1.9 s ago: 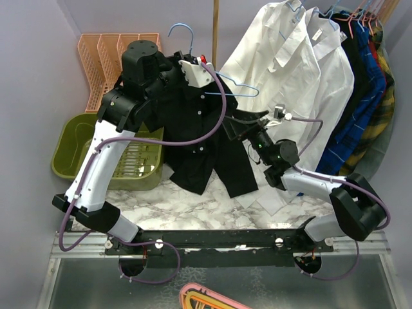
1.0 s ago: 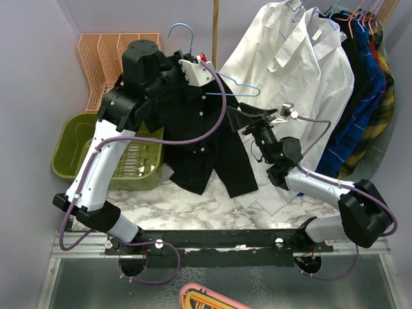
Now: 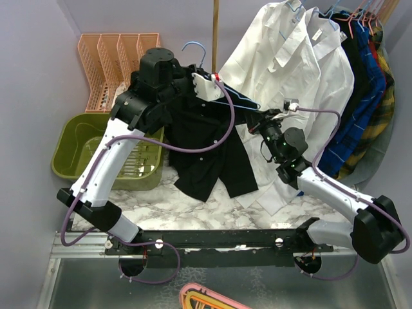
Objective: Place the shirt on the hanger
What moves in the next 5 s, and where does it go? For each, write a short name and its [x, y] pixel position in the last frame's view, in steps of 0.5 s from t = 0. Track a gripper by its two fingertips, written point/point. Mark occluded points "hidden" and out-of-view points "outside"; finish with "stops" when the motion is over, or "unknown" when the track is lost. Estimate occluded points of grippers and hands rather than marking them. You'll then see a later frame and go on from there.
black button-up shirt: [203, 132] [209, 132] [211, 131] [212, 128] [208, 132] [216, 143] [218, 140] [221, 138] [219, 147] [214, 151] [214, 151]
light blue wire hanger: [200, 84] [205, 88] [202, 87] [201, 88] [193, 87] [207, 93] [206, 88] [203, 86] [203, 109] [196, 122] [196, 124]
robot's left gripper: [192, 67]/[192, 68] [198, 67]/[198, 68] [192, 67]/[192, 68] [189, 69]/[189, 70] [187, 72]/[187, 73] [203, 84]/[203, 85] [196, 78]/[197, 79] [196, 77]/[197, 78] [200, 97]/[200, 98] [196, 108]/[196, 109] [197, 109]/[197, 110]
robot's right gripper: [246, 107]/[247, 107] [262, 112]/[264, 112] [260, 109]/[261, 109] [267, 105]/[269, 104] [240, 114]/[241, 113] [200, 125]/[200, 124] [185, 130]/[186, 129] [188, 148]/[204, 134] [236, 156]/[253, 122] [243, 151]/[249, 130] [240, 165]/[241, 159]

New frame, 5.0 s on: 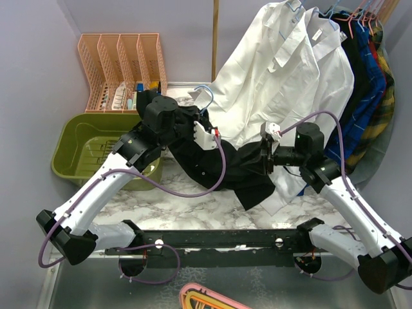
black button-up shirt: [214, 151] [211, 144] [213, 135] [214, 135] [215, 137] [216, 138] [215, 142] [218, 151] [227, 153] [237, 131] [246, 103]
light blue wire hanger: [196, 124] [196, 107] [194, 91] [193, 86] [196, 88] [198, 89] [207, 102] [228, 126] [241, 127] [258, 86] [275, 37]
robot's left gripper: [197, 109]/[197, 110] [196, 89]/[196, 90] [190, 72]/[190, 73] [190, 70]/[190, 71] [193, 75]/[194, 76] [195, 77]/[196, 78] [201, 88]/[204, 97] [175, 102]/[180, 117] [184, 100]/[186, 114] [151, 72]/[172, 93] [132, 81]/[158, 99]
robot's right gripper: [240, 165]/[241, 159] [256, 165]/[256, 164] [263, 159]/[283, 144] [240, 124]/[252, 95] [218, 116]/[221, 95] [206, 119]/[208, 104] [215, 122]/[215, 121] [238, 142]/[239, 141] [253, 150]/[254, 149] [269, 106]/[270, 105] [278, 51]/[279, 50]

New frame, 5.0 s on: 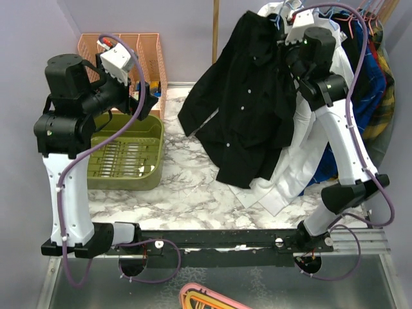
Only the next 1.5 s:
light blue wire hanger: [276, 37] [266, 28] [265, 30] [263, 33]
robot's left gripper: [132, 80]/[157, 98] [135, 86]/[159, 104] [127, 87]/[152, 103] [114, 98]/[139, 108]
robot's right gripper: [278, 52]/[280, 52] [271, 40]/[272, 40] [265, 45]/[267, 45] [277, 69]/[305, 72]

